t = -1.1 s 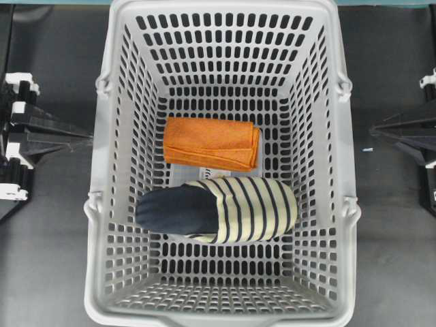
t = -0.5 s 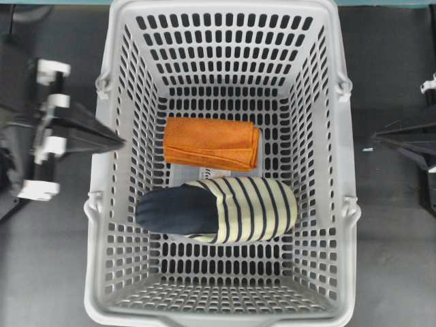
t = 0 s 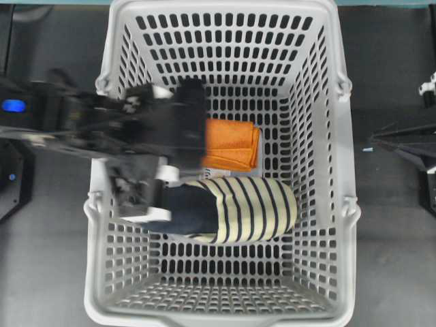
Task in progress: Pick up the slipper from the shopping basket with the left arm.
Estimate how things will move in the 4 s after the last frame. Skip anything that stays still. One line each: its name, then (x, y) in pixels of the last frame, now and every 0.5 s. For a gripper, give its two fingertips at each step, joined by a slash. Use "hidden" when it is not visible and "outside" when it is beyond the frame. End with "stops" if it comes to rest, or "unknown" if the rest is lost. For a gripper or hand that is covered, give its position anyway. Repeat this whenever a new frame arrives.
striped slipper with navy insole: (216, 210) (216, 210) (216, 210) (216, 210) (214, 213) (215, 205) (219, 196) stops
robot's left gripper: (198, 168)/(198, 173) (239, 166)/(239, 210) (243, 180)/(242, 233) (237, 186)/(235, 235) (238, 204)/(238, 211) (239, 191)/(238, 199) (257, 180)/(255, 190) stops
robot's right gripper: (387, 144)/(385, 133) (387, 146)/(386, 135) (392, 147)/(391, 137) (390, 149)/(389, 139) (390, 149)/(388, 139) (392, 147)/(391, 137) (397, 144)/(396, 134) stops

